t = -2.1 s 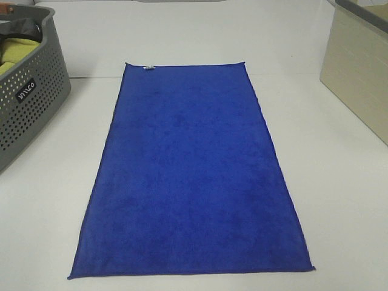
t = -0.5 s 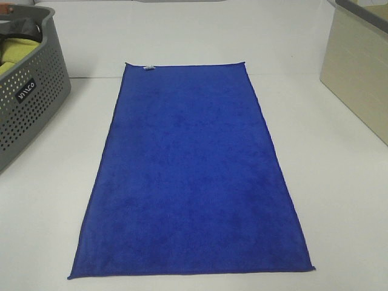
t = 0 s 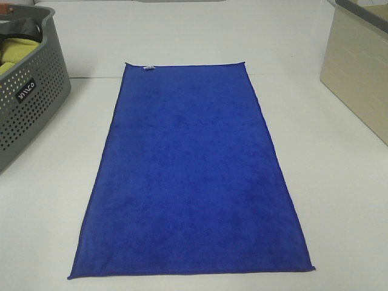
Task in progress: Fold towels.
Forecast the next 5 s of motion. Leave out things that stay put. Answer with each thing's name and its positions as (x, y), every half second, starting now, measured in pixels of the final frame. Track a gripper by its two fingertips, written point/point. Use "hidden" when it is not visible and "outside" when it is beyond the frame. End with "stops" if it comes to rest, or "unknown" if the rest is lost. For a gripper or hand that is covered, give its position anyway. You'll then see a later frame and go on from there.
left gripper: outside outside outside outside outside outside outside outside (93, 226)/(66, 240) (116, 224)/(98, 237) (115, 230)/(113, 235)
right gripper: outside outside outside outside outside outside outside outside (298, 214)/(336, 233) (268, 224)/(299, 239) (272, 231)/(276, 236)

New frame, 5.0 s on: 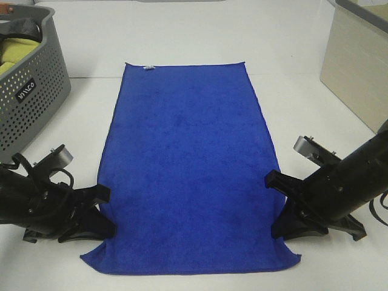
blue towel: (189, 178) (190, 184) (190, 177) (189, 139) (188, 115) (187, 111) (187, 113) stops
left gripper: (115, 230)/(113, 235) (102, 244)/(99, 250) (97, 231)/(94, 238) (117, 139)/(115, 143) (126, 83)/(123, 86) (133, 70)/(129, 74) (141, 73)/(122, 78) (140, 92)/(110, 100) (126, 111)/(96, 118) (124, 120)/(96, 125) (129, 127)/(105, 133)
right gripper: (272, 231)/(276, 236) (288, 252)/(292, 256) (294, 235)/(298, 240) (268, 134)/(271, 137) (254, 77)/(257, 79) (248, 79)/(251, 81) (242, 83)/(259, 88) (241, 89)/(269, 95) (249, 111)/(278, 117) (249, 123)/(276, 127) (242, 126)/(266, 128)

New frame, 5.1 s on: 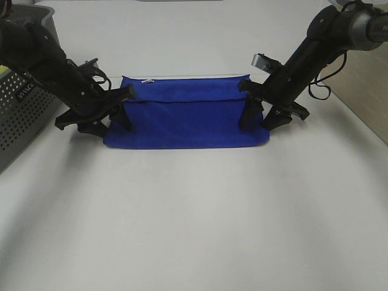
blue towel: (187, 114) (188, 118) (187, 123) (186, 113) (184, 108) (185, 109) (185, 109) (185, 109) (182, 109) (167, 97) (187, 100)
left gripper: (130, 129)/(108, 135) (125, 139)/(121, 141) (115, 138)/(112, 140) (116, 107)/(113, 108) (121, 92)/(117, 95) (126, 89)/(111, 95) (130, 89)/(98, 100) (135, 105)/(105, 113) (127, 106)/(120, 109) (117, 64)/(113, 67) (174, 66)/(170, 69)
right gripper: (241, 127)/(264, 129) (254, 134)/(257, 135) (259, 135)/(263, 136) (255, 114)/(258, 115) (247, 102)/(250, 103) (239, 98)/(255, 103) (234, 90)/(266, 100) (236, 90)/(269, 98) stops

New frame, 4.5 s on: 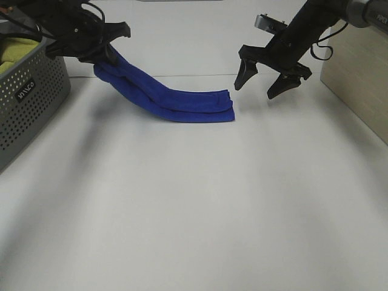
blue towel: (166, 96) (188, 100) (196, 104) (199, 105) stops
left gripper: (116, 61)/(113, 64) (178, 66)/(174, 69) (201, 58)/(186, 71) (175, 36)/(156, 52) (150, 29)/(131, 45) (145, 35)/(125, 49) (134, 39)/(111, 48) (121, 38)/(95, 44) outside outside outside
right gripper: (236, 89)/(269, 98) (236, 89)/(269, 98) (230, 85)/(262, 97) (213, 58)/(241, 79) (187, 64)/(210, 89) (182, 72)/(202, 95) (203, 53)/(228, 72) (247, 33)/(285, 46) (307, 74)/(351, 87) (344, 116)/(387, 130) outside

